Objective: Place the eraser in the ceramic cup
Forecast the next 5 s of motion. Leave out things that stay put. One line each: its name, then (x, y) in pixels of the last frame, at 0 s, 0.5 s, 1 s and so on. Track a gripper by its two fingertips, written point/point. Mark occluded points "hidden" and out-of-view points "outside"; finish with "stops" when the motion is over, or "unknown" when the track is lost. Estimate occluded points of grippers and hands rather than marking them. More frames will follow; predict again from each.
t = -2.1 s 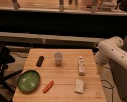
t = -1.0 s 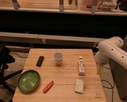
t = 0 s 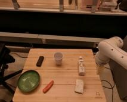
robot's right gripper: (98, 74)/(94, 59) (90, 70)/(86, 56) (84, 68)/(79, 55) (79, 67)/(73, 54) (72, 65)/(65, 53) (66, 63)/(59, 52) (64, 62)/(56, 51) (60, 61)/(51, 51) (57, 60)/(47, 51) (56, 59)/(46, 51) (54, 59)/(44, 51)

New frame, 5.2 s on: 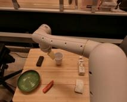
robot's right gripper: (54, 59)/(43, 52) (52, 60)/(42, 53) (51, 60)/(40, 53) (50, 60)/(39, 54) (49, 60)/(37, 56) (47, 61)/(36, 57) (47, 61)/(35, 57) (46, 61)/(34, 57) (45, 61)/(33, 57) stops

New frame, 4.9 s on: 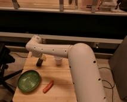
robot's right gripper: (45, 61)/(33, 57) (45, 61)/(33, 58) (44, 62)/(33, 58) (44, 62)/(33, 58) (45, 62)/(34, 58) (45, 63)/(34, 59) (45, 64)/(34, 60) (46, 64)/(35, 60) stops

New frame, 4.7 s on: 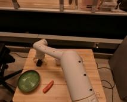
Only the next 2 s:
robot's right gripper: (46, 65)/(35, 61) (45, 64)/(36, 61) (44, 64)/(37, 62) (41, 63)/(40, 62) (42, 60)/(41, 60)

